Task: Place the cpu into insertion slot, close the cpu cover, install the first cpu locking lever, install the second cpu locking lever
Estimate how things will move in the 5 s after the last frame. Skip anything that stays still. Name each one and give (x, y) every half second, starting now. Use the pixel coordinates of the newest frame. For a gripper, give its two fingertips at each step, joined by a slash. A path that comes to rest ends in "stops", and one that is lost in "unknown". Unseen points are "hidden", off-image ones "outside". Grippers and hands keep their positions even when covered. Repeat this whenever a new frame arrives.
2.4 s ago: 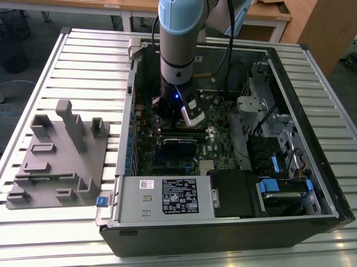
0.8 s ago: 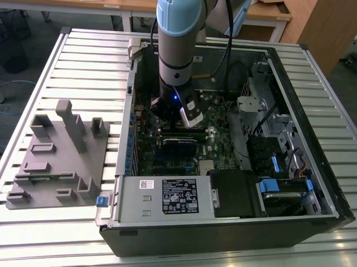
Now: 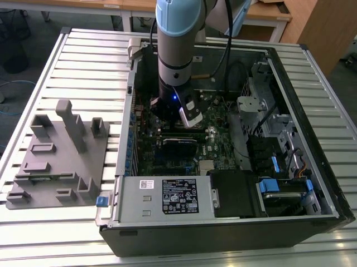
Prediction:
black robot gripper: (171, 131)/(173, 131) (170, 131)/(173, 131) (170, 130)/(172, 130) (170, 130)/(172, 130) (170, 131)/(172, 131) (170, 130)/(172, 130) (170, 130)/(172, 130) (170, 127)/(172, 127) (170, 124)/(172, 124) (172, 122)/(174, 122) (176, 120)/(178, 120)

